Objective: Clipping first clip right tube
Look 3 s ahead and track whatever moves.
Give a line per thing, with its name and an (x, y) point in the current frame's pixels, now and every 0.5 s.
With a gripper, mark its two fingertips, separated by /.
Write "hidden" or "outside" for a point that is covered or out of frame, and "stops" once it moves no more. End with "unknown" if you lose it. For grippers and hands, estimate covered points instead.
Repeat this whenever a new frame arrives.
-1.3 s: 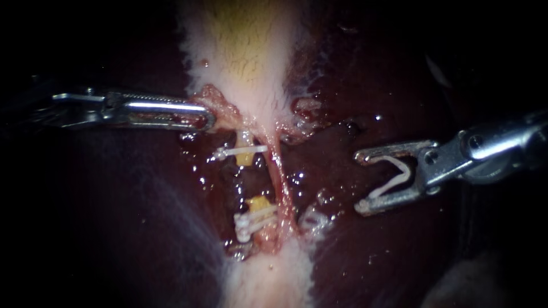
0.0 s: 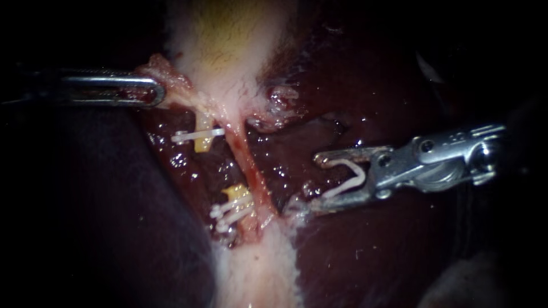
white surgical clip: (342, 179) (294, 184) (264, 190) (257, 209) (256, 234) (252, 246) (248, 250)
red tube (cystic artery): (250, 171) (248, 170) (244, 171) (241, 178) (241, 188) (239, 192) (237, 196)
yellow-white gallbladder: (230, 48) (230, 48) (229, 49) (228, 50) (228, 52) (227, 56) (225, 59)
right gripper: (315, 158)/(294, 214) (273, 165)/(258, 213) (247, 170)/(225, 221) (240, 190)/(218, 240) (239, 216)/(222, 266) (227, 231)/(218, 276) (216, 244)/(213, 272)

